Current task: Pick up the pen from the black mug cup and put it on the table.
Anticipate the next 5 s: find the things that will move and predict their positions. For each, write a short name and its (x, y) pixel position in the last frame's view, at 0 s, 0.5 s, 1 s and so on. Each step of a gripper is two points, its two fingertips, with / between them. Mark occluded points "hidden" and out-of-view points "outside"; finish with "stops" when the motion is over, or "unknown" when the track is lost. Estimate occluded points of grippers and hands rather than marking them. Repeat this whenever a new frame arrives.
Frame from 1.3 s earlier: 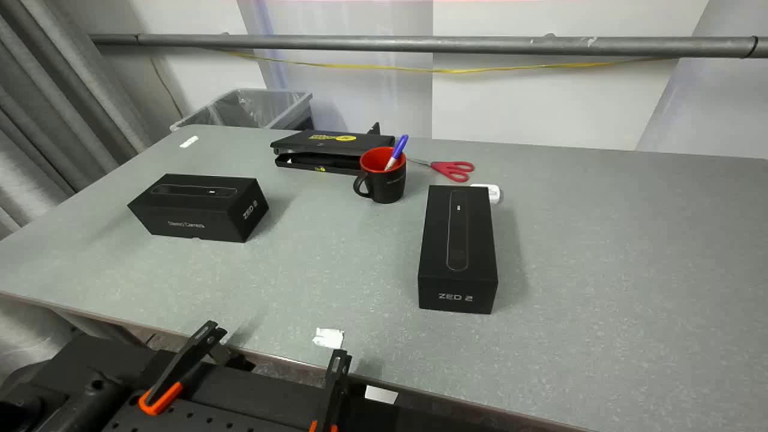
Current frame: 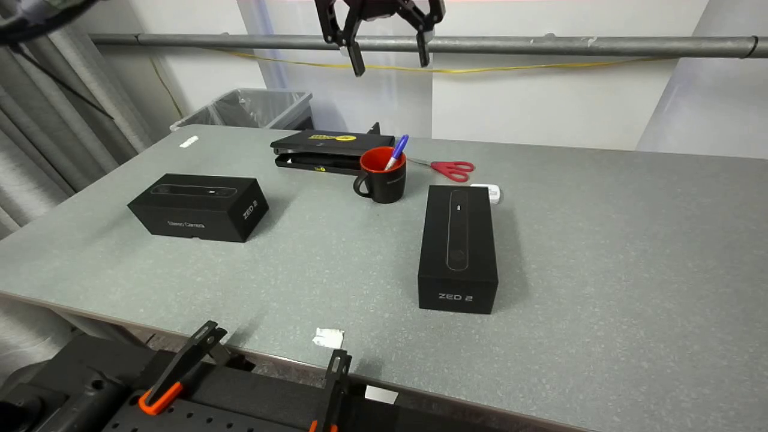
blue-capped marker pen: (391, 161) (391, 161) (391, 161) (391, 161) (391, 161) (391, 161) (392, 163) (393, 164) (384, 144) (325, 156) (288, 215)
gripper: (425, 62)/(365, 73) (424, 59)/(364, 69) (404, 109)/(362, 106) (404, 122)/(369, 117) (415, 131)/(380, 126) (422, 143)/(389, 135) (415, 153)/(391, 146) (407, 150)/(401, 148) (400, 124)/(395, 123) (329, 107)/(323, 106) (295, 191)/(289, 191)

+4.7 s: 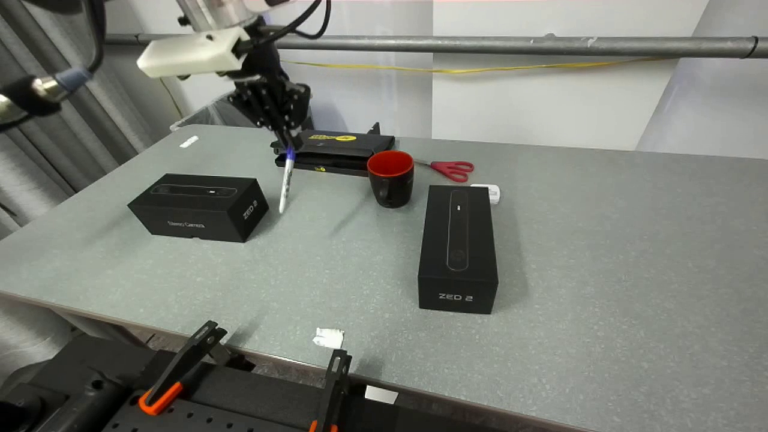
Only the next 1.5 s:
blue-capped marker pen: (287, 176) (292, 227) (302, 233) (306, 234)
gripper: (298, 146)/(291, 146) (302, 206)/(296, 206) (314, 203)/(294, 206) (318, 193)/(284, 199)

